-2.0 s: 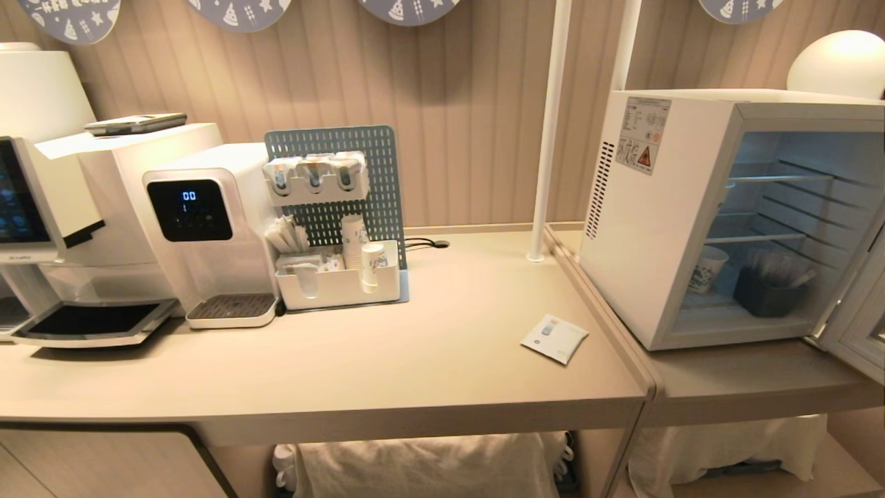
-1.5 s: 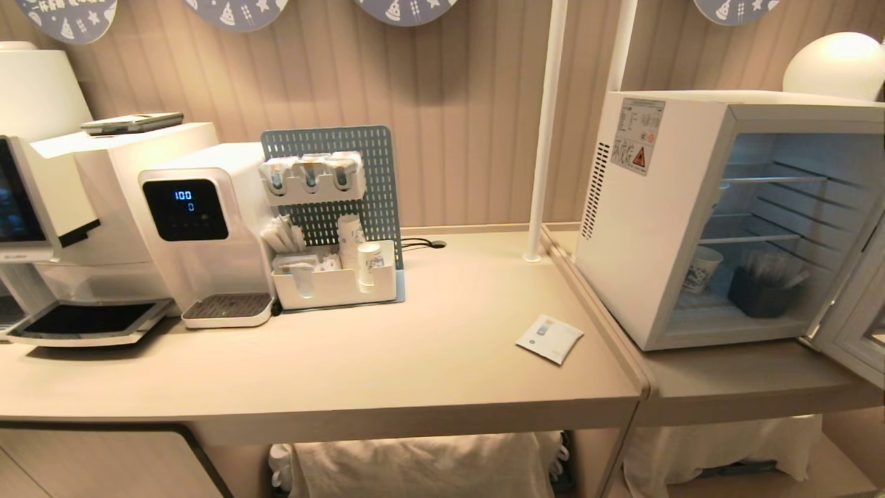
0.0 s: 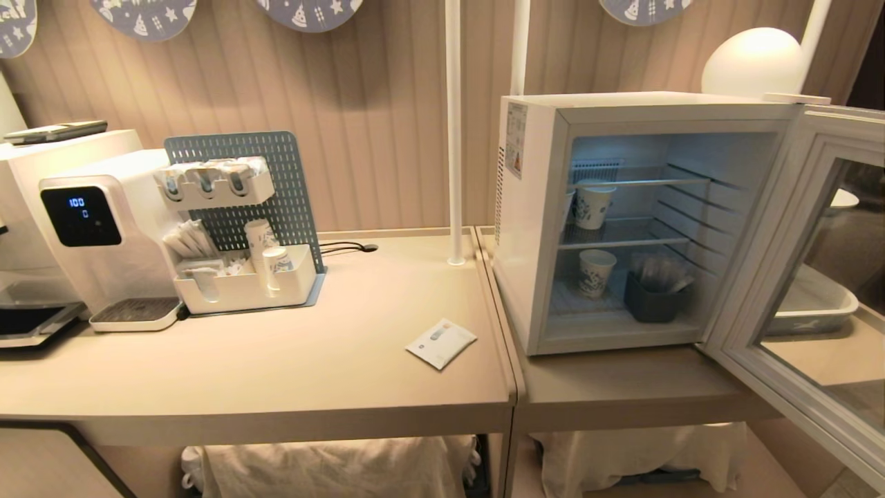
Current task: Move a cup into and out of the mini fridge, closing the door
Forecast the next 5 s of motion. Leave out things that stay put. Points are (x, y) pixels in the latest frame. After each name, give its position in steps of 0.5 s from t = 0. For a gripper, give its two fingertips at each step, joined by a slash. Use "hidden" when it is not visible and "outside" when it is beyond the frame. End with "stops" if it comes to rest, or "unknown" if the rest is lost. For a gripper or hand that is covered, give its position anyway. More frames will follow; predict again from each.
small yogurt cup: hidden hidden hidden hidden (783, 295) (712, 248) (697, 242) (688, 237) (679, 234) stops
mini fridge door with glass window: (819, 277) (838, 292) (849, 302) stops
glass fridge shelf: (618, 235) (631, 243) (639, 248) stops
white patterned paper cup: (593, 206) (603, 212) (608, 216) stops
white patterned paper cup: (559, 209) (567, 216) (573, 220) stops
robot's right gripper: outside outside outside outside (764, 291)/(788, 293) (696, 241)/(716, 244) (680, 241)/(698, 243) (670, 237)/(687, 239) (658, 244)/(674, 246) (663, 246)/(679, 248) (667, 249)/(684, 251)

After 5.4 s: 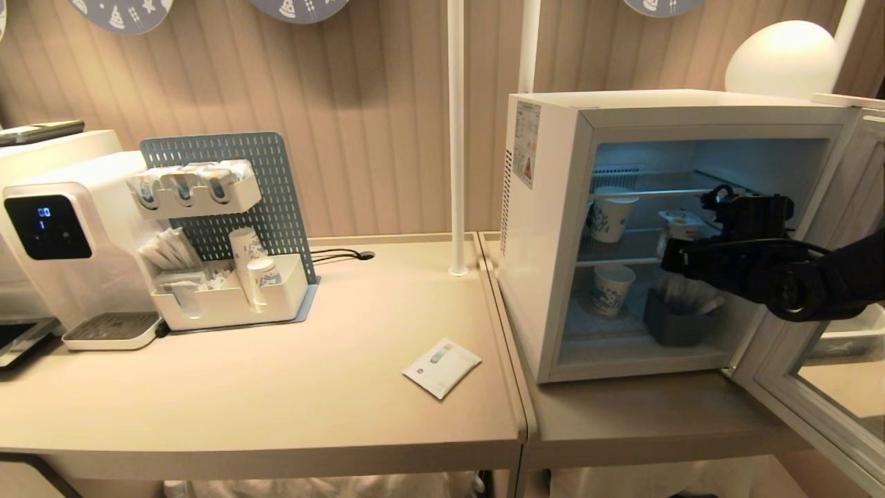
small yogurt cup: (680, 235) (690, 241) (700, 247) (708, 252) stops
glass fridge shelf: (642, 250) (646, 256) (651, 262) stops
white patterned paper cup: (611, 217) (618, 221) (625, 225) stops
white patterned paper cup: (574, 221) (578, 226) (583, 231) stops
robot's right gripper: (660, 249)/(692, 253) (656, 254)/(703, 262) (675, 268)/(736, 277) (679, 262)/(747, 272) (695, 254)/(769, 265) (806, 264)/(875, 275) outside outside outside (870, 494)/(872, 493) outside

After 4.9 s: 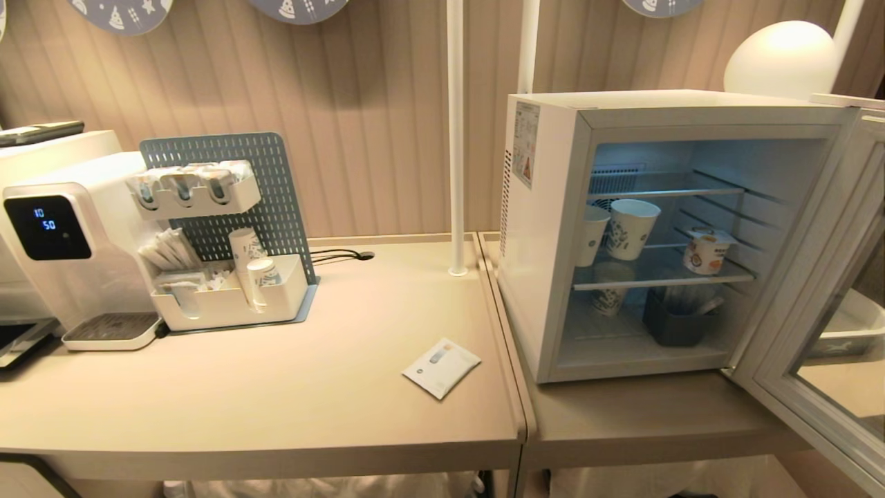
small yogurt cup: (708, 252) (708, 252) (693, 242) (678, 232) (662, 221) (661, 221) (649, 213) (609, 214) (570, 214) (534, 214) (513, 214)
mini fridge door with glass window: (849, 302) (849, 302) (838, 293) (825, 283) (813, 274) (813, 274) (805, 268) (773, 270) (742, 272) (712, 274) (688, 272)
glass fridge shelf: (654, 267) (654, 267) (643, 257) (630, 246) (618, 235) (617, 235) (608, 227) (568, 227) (528, 227) (492, 227) (472, 227)
white patterned paper cup: (631, 228) (631, 228) (620, 221) (610, 213) (599, 205) (598, 204) (590, 198) (553, 198) (515, 198) (481, 198) (462, 198)
white patterned paper cup: (586, 235) (586, 235) (578, 227) (570, 219) (561, 210) (561, 210) (553, 202) (514, 202) (475, 202) (440, 202) (421, 202)

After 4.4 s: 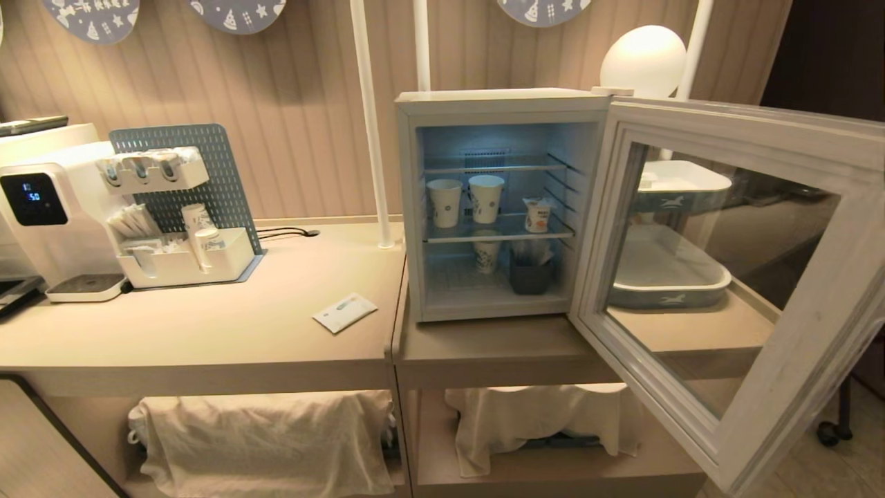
small yogurt cup: (538, 214) (517, 214) (496, 214) stops
mini fridge door with glass window: (716, 274) (693, 273) (670, 271) (666, 271) (666, 271) (666, 271) (666, 271) (668, 271) (649, 275) (598, 274) (533, 262)
glass fridge shelf: (496, 227) (476, 227) (456, 227) stops
white patterned paper cup: (485, 198) (466, 198) (447, 198) stops
white patterned paper cup: (444, 202) (424, 202) (405, 202) (402, 202) (402, 202) (402, 202) (402, 202) (402, 202) (402, 202) (402, 202) hidden
robot's right gripper: outside outside outside (878, 356)/(879, 357) (797, 364)/(797, 365) (856, 350)/(855, 351) outside (778, 266)/(778, 268) (707, 275)/(707, 276) (627, 257)/(627, 259) (535, 274)/(537, 274)

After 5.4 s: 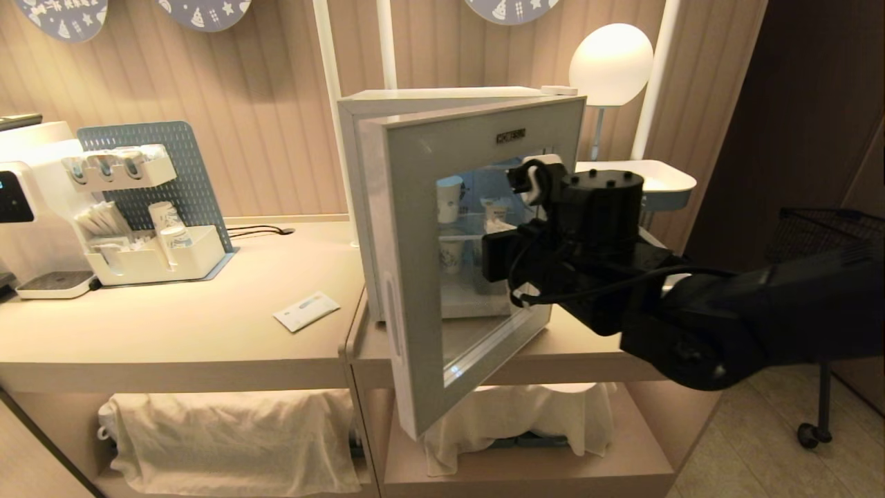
small yogurt cup: (494, 214) hidden hidden hidden (494, 217) (494, 217) (494, 217) (494, 217) (497, 229) (506, 248) (509, 255)
mini fridge door with glass window: (480, 253) (454, 228) (458, 217) (458, 217) (458, 217) (458, 217) (458, 217) (458, 217) (460, 229) (463, 248) (465, 255)
glass fridge shelf: (454, 227) (454, 227) (454, 227) (454, 227) (454, 227) (454, 227) (454, 227) (454, 227) (455, 240) (458, 261) (459, 268)
white patterned paper cup: (444, 198) (444, 198) (444, 198) (444, 198) (444, 198) (444, 198) (444, 198) (444, 198) (444, 207) (446, 223) (447, 228)
white patterned paper cup: hidden (402, 202) (402, 202) (402, 202) (402, 202) (402, 202) (402, 202) (402, 202) (400, 211) (397, 228) (396, 234)
robot's right gripper: (486, 226)/(488, 226) (445, 231)/(446, 231) (451, 219)/(452, 218) (484, 223)/(486, 223) (584, 180)/(586, 179) outside outside (529, 303)/outside outside stops

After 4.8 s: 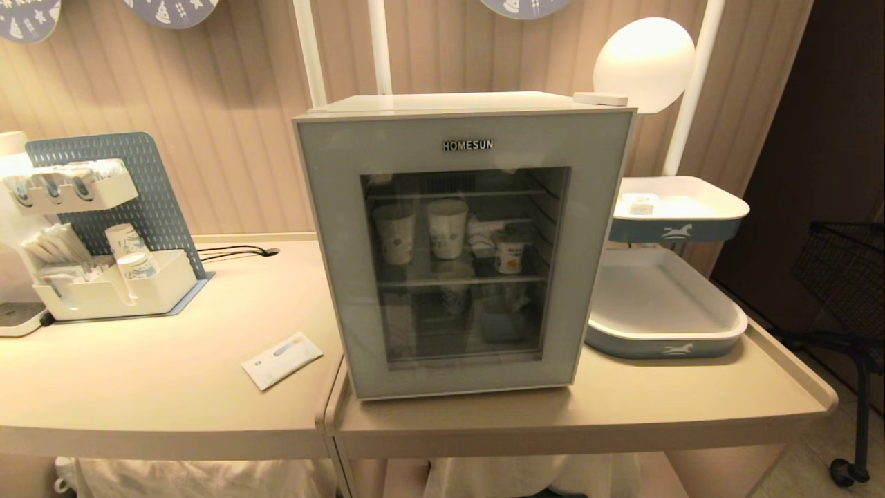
robot's left gripper: outside outside outside (194, 297)/(227, 277) (297, 256)/(314, 246) (337, 264)/(364, 259) (343, 280)/(370, 275) (338, 290)/(366, 286) (332, 291)/(360, 289) (316, 286)/(344, 282) (317, 287)/(345, 282)

